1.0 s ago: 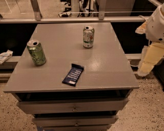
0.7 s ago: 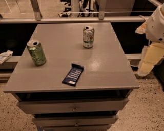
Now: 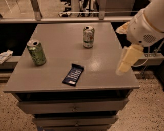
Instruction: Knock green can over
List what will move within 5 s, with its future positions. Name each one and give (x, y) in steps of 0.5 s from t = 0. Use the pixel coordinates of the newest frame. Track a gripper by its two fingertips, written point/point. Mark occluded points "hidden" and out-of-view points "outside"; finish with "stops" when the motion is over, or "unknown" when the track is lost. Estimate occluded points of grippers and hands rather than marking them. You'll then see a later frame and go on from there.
green can: (37, 53) (37, 53) (37, 53) (37, 53) (37, 53) (37, 53) (37, 53) (37, 53) (37, 51) (44, 45) (51, 38)
robot gripper: (119, 73)/(117, 31) (98, 73)/(98, 31) (87, 70)/(90, 31) (69, 67)/(76, 31) (50, 65)/(60, 32) (35, 63)/(49, 34) (30, 62)/(44, 37) (26, 60)/(38, 40) (25, 53)/(33, 42) (34, 48)/(39, 36) (42, 43)/(46, 30)

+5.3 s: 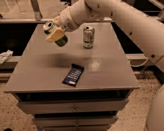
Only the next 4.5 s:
green can: (55, 34) (58, 42) (58, 48) (58, 53) (58, 55) stops
robot gripper: (47, 40)/(50, 25) (52, 50)/(51, 35) (54, 57)/(51, 42) (53, 62)/(51, 48) (55, 65)/(51, 48) (57, 66)/(51, 44) (59, 67)/(51, 41) (63, 67)/(55, 39) (67, 67)/(61, 36) (70, 68)/(66, 34)

